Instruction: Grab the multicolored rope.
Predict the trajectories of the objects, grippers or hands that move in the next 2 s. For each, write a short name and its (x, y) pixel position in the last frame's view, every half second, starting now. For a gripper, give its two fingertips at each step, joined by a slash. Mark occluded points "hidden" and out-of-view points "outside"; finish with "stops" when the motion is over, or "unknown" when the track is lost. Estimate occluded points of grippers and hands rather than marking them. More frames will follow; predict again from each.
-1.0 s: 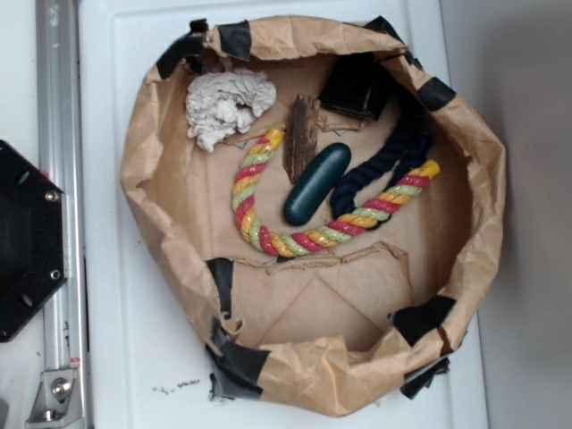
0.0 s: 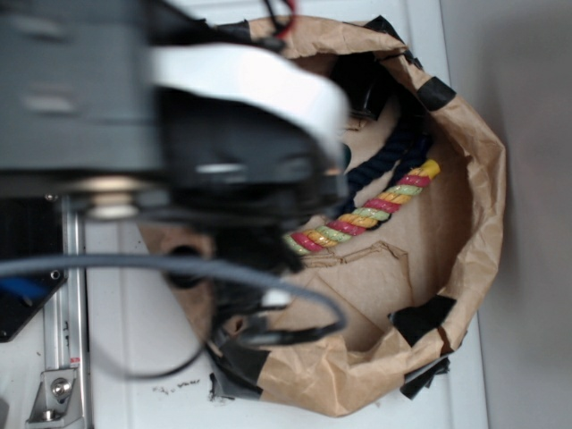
robot's right gripper: (250, 120)/(265, 240) (291, 121)/(305, 221) (309, 129)/(326, 223) (336, 187)/(349, 266) (327, 213)/(333, 255)

